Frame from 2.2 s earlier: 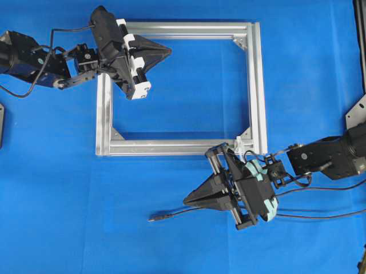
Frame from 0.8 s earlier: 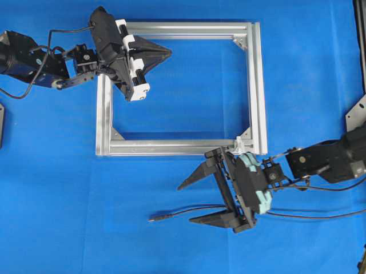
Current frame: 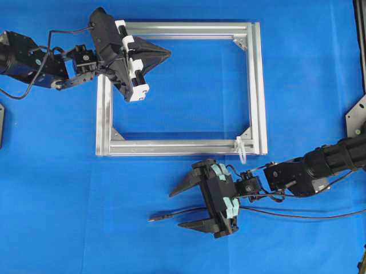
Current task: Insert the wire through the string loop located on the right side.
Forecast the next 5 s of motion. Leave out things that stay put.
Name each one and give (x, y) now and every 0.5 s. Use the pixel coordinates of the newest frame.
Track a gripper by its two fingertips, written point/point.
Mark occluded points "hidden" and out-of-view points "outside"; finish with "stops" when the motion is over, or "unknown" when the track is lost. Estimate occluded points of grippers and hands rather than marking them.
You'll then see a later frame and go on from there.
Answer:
black wire with plug: (257, 212) (257, 207) (257, 207) (257, 206) (257, 205) (261, 203) (267, 199) (273, 195) (294, 179) (309, 163) (309, 147)
robot's right gripper: (179, 229)/(170, 194) (174, 212)/(174, 211) (175, 212)/(175, 211) (177, 212)/(177, 211) (177, 212)/(177, 211) (177, 212)/(177, 211) (177, 212)/(177, 211) (208, 204)/(208, 203) (262, 183)/(261, 182) (286, 174)/(286, 173) (280, 148)/(280, 147)

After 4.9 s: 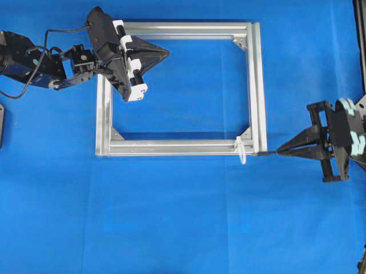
black wire with plug: (309, 148) (309, 144) (309, 144) (309, 144) (309, 144) (304, 146) (299, 148) (295, 150) stops
robot's left gripper: (167, 53)/(167, 55) (167, 53)/(167, 55) (167, 53)/(167, 55) (167, 53)/(167, 55) (166, 53)/(167, 55) (167, 53)/(167, 55) (167, 55)/(168, 57) (168, 60)/(169, 63) (165, 134)/(165, 137) (164, 154)/(164, 157) (215, 148)/(215, 151)
robot's right gripper: (281, 151)/(281, 150) (280, 146)/(280, 145) (280, 146)/(280, 145) (280, 146)/(280, 145) (280, 146)/(280, 145) (270, 147)/(270, 146) (250, 150)/(250, 149) stops

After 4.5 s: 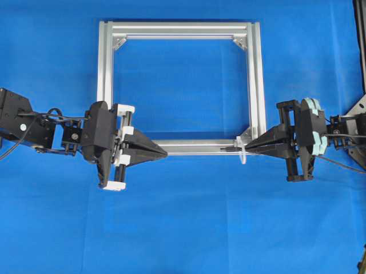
black wire with plug: (295, 150) (295, 150) (295, 150) (295, 150) (295, 150) (295, 150) (295, 150) (295, 150) (295, 150) (295, 150) (277, 155)
robot's left gripper: (164, 154)/(163, 157) (215, 148)/(215, 151) (234, 145)/(234, 148) (234, 131)/(233, 169) (232, 136)/(232, 172) (232, 137)/(232, 173) (232, 137)/(232, 173) (237, 150)/(237, 155) (237, 150)/(237, 155) (237, 150)/(237, 155) (206, 147)/(206, 153)
robot's right gripper: (249, 150)/(249, 149) (249, 149)/(249, 149) (249, 149)/(249, 149) (249, 150)/(249, 149) (249, 149)/(249, 149) (249, 150)/(249, 149) (249, 150)/(249, 149) (249, 150)/(249, 149) (249, 150)/(249, 149) (251, 168)/(248, 130) (251, 168)/(248, 130)

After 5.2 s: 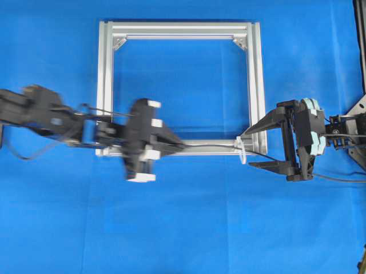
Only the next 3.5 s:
black wire with plug: (267, 158) (236, 155) (229, 153) (228, 152) (232, 150) stops
robot's left gripper: (178, 145)/(178, 150) (109, 137)/(109, 142) (91, 135)/(91, 140) (94, 122)/(91, 154) (98, 117)/(94, 154) (95, 114)/(90, 152) stops
robot's right gripper: (251, 168)/(248, 130) (251, 168)/(248, 130) (251, 168)/(248, 130) (249, 169)/(247, 131) (254, 160)/(252, 121) (261, 158)/(257, 117) stops

